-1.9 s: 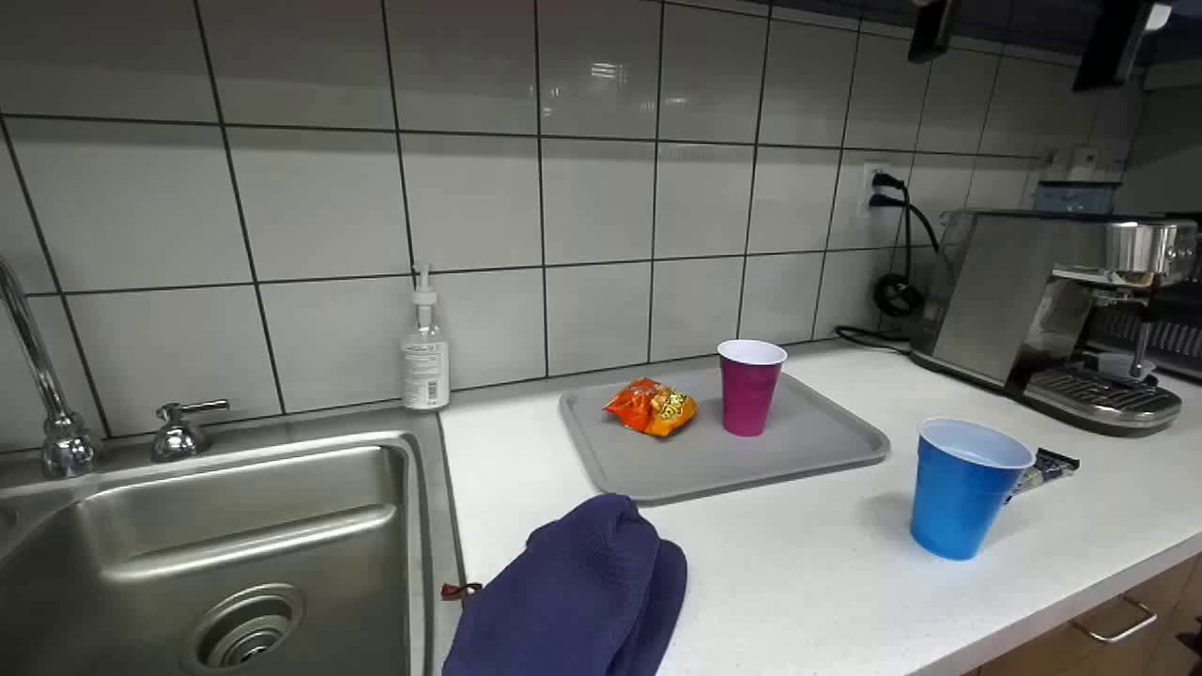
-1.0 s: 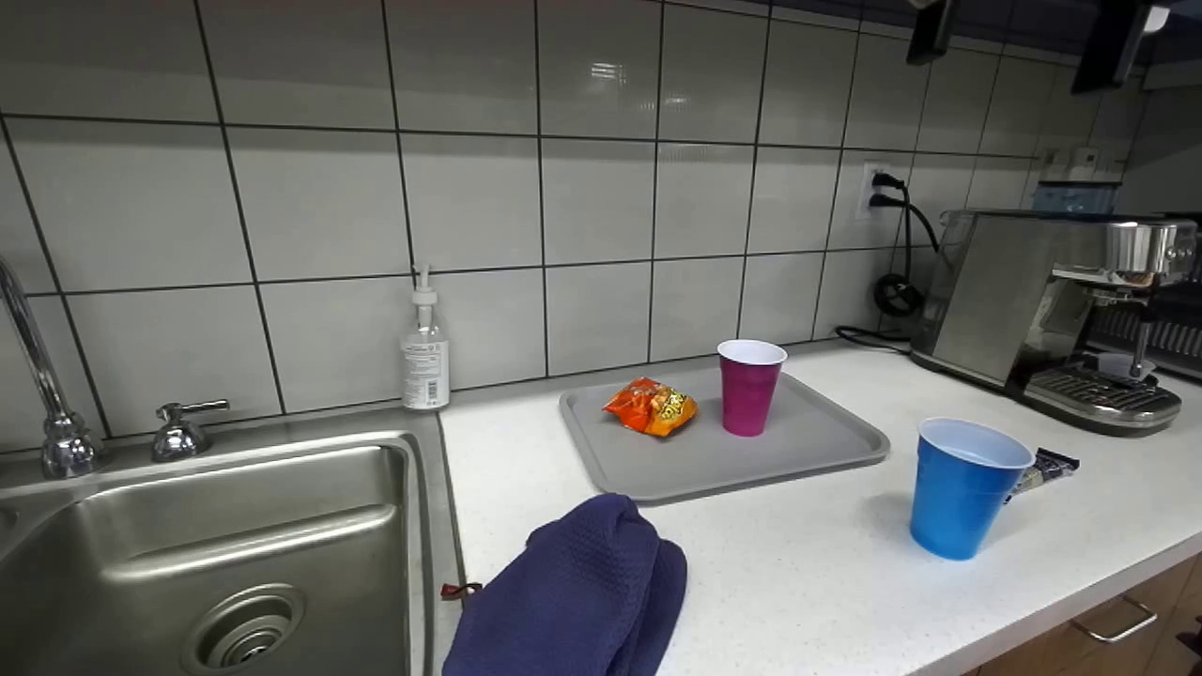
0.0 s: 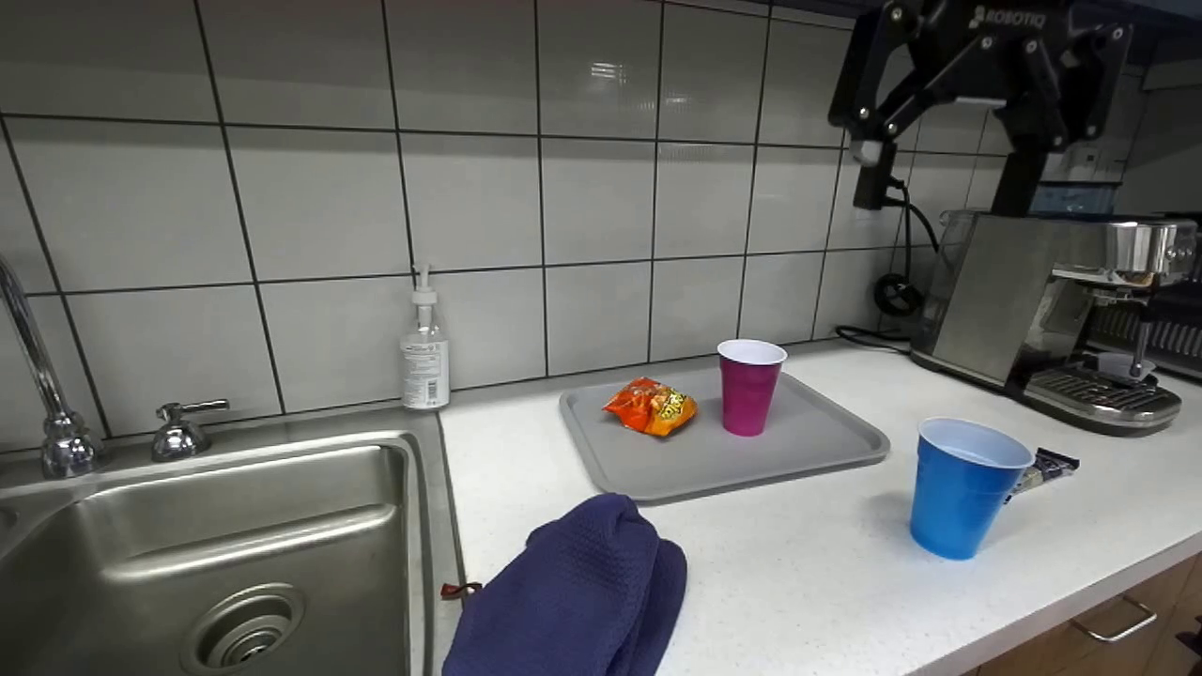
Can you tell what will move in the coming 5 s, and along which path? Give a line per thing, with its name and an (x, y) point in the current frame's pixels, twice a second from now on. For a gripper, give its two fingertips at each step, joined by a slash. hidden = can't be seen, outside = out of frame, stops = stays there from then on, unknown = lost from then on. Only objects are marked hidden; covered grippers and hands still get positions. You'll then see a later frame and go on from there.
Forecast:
gripper: (997, 215)/(873, 210) (954, 286)/(851, 294) (924, 336)/(831, 346) (907, 344)/(816, 352) (909, 351)/(817, 359) (908, 378)/(819, 382) (875, 384)/(794, 384) (842, 368)/(767, 363) (835, 358)/(765, 349) (820, 366)/(753, 357) (813, 376)/(755, 368)

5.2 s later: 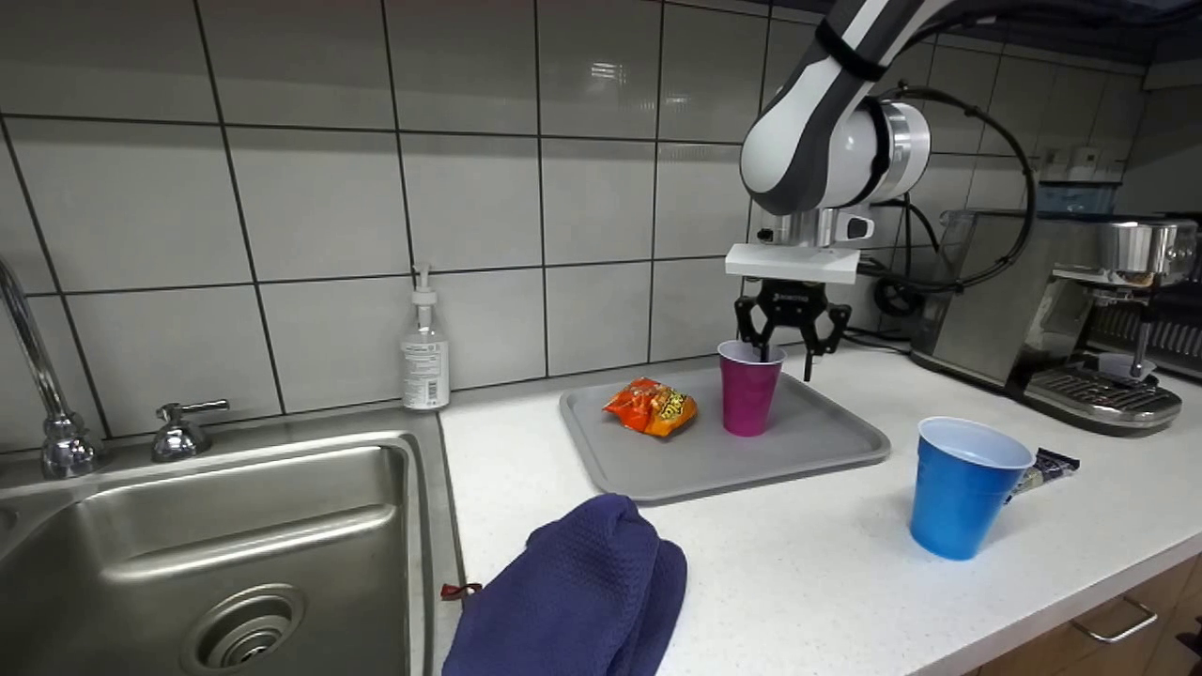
magenta plastic cup: (749, 387) (755, 390) (757, 379) (799, 372) (839, 366) (865, 367) (891, 368) (894, 374) (895, 382) (902, 387) (905, 389)
gripper: (807, 378)/(764, 372) (788, 376)/(783, 375) (788, 360)/(784, 359) (827, 353)/(823, 352) (875, 347)/(871, 347) (909, 347)/(905, 346) (931, 350)/(927, 349) (928, 358)/(924, 357) (928, 367)/(924, 366) (945, 370)/(914, 360) (943, 345)/(880, 325)

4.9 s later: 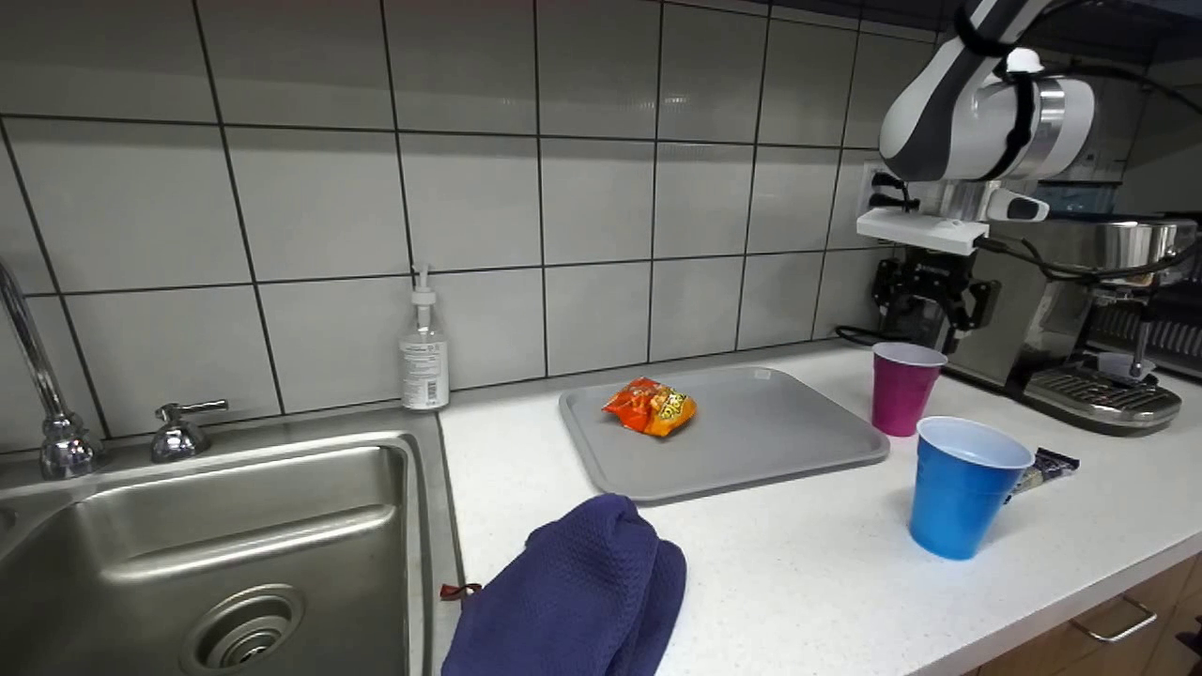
gripper: (948, 353)/(891, 334) (909, 333)/(847, 312) (854, 334)/(792, 314) (838, 336)/(776, 316) (838, 336)/(776, 316) (801, 339)/(738, 319) (738, 370)/(675, 350) (724, 396)/(661, 377) (713, 413)/(650, 395) (707, 419)/(646, 403) (700, 423)/(640, 407)

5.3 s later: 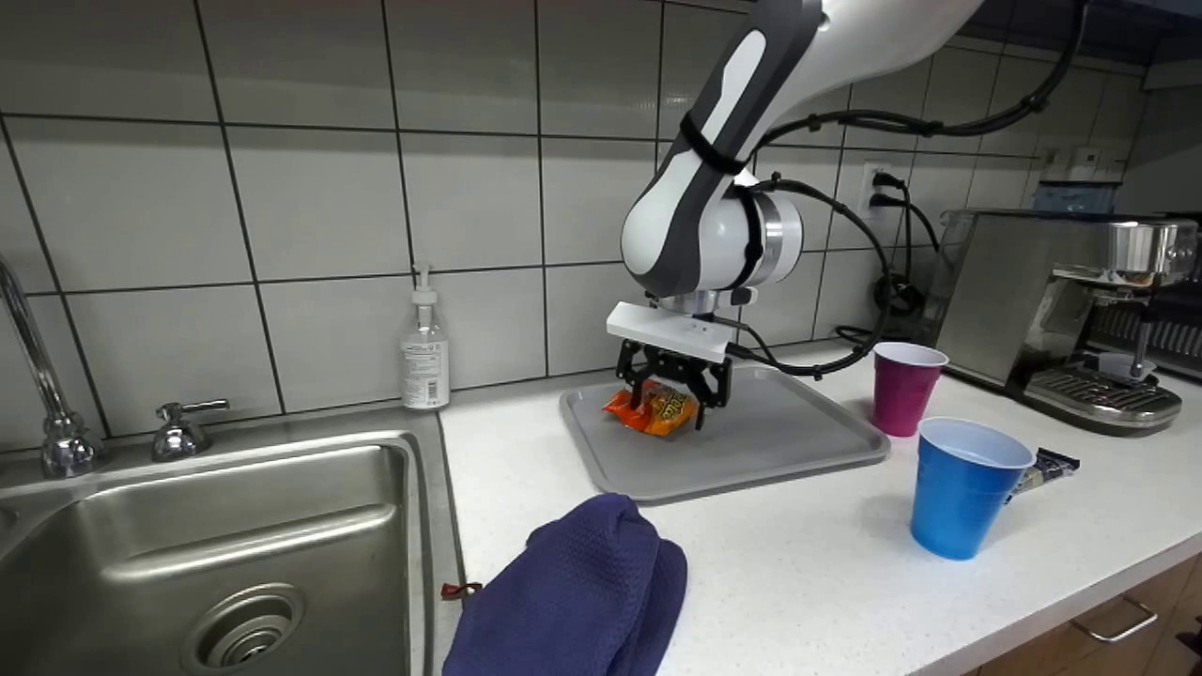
orange snack bag: (650, 407) (651, 408) (655, 409) (659, 404) (655, 388) (640, 365) (609, 359) (573, 370) (546, 391) (535, 410) (529, 423)
gripper: (697, 426)/(637, 410) (685, 431)/(647, 421) (668, 428)/(665, 428) (667, 427)/(665, 427) (659, 403)/(658, 403) (644, 373)/(643, 373) (610, 371)/(609, 371) (573, 381)/(572, 381) (548, 404)/(546, 404) (538, 423)/(537, 423) (532, 440)/(531, 440)

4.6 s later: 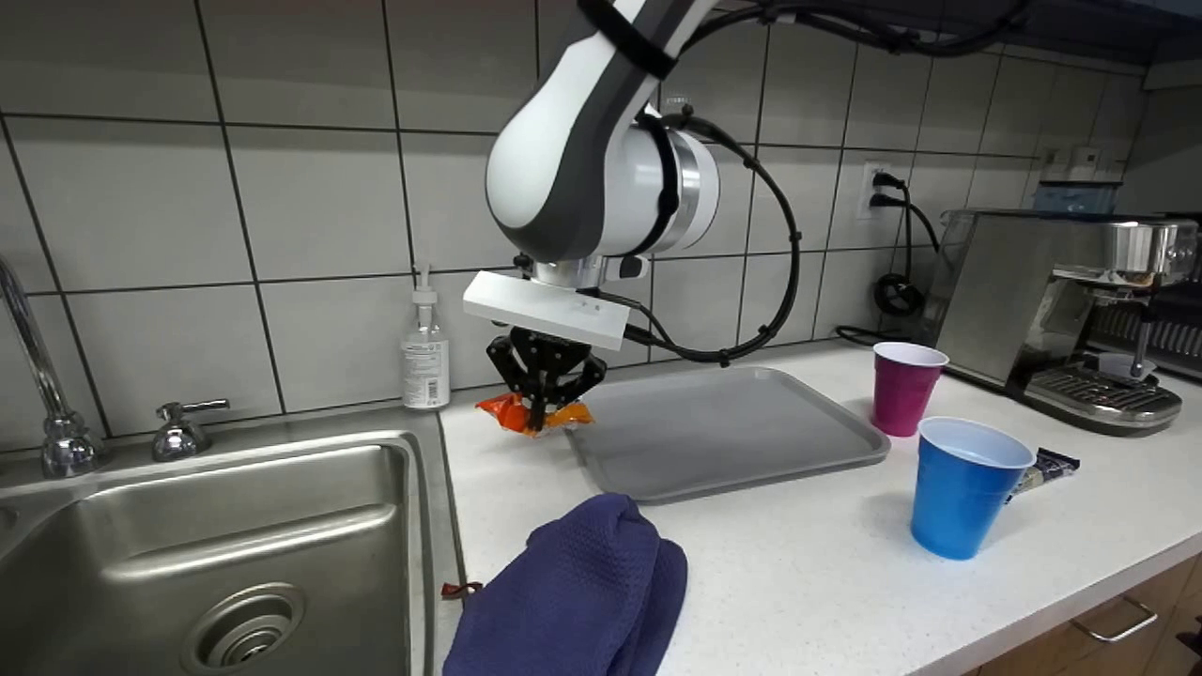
orange snack bag: (533, 413) (528, 426) (522, 438) (517, 455) (523, 462) stops
gripper: (537, 426)/(536, 426) (531, 443)/(529, 443) (528, 453)/(526, 453) (527, 462)/(521, 462) (550, 461)/(500, 457) (567, 444)/(487, 438) (588, 428)/(504, 429) (619, 436)/(530, 450) (624, 461)/(531, 485) (627, 461)/(534, 485) (636, 476)/(547, 508)

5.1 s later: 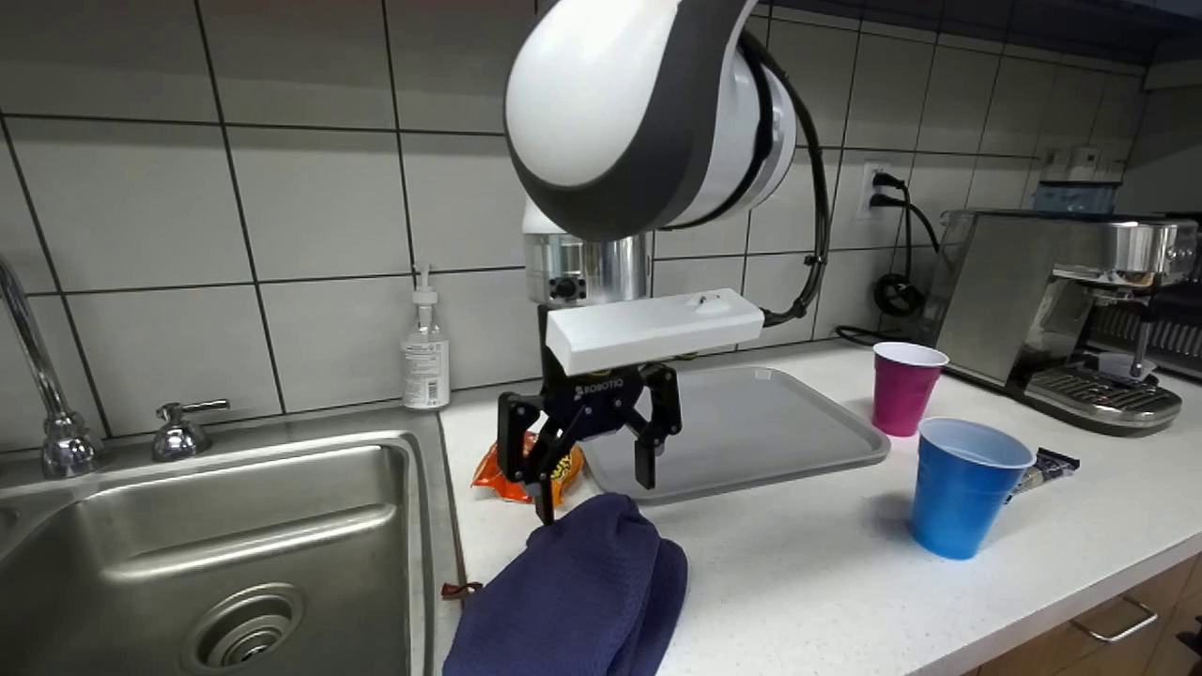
dark blue cloth: (573, 599) (573, 599) (573, 599) (572, 599) (570, 601) (567, 603) (568, 603) (573, 603) (575, 598) (574, 589) (573, 563)
gripper: (639, 483)/(551, 517) (659, 511)/(577, 557) (659, 518)/(578, 566) (645, 533)/(559, 575) (622, 541)/(536, 579) (623, 550)/(540, 591) (624, 551)/(543, 593) (600, 572)/(564, 591) (589, 579)/(581, 583) (588, 564)/(580, 568) (590, 506)/(581, 509)

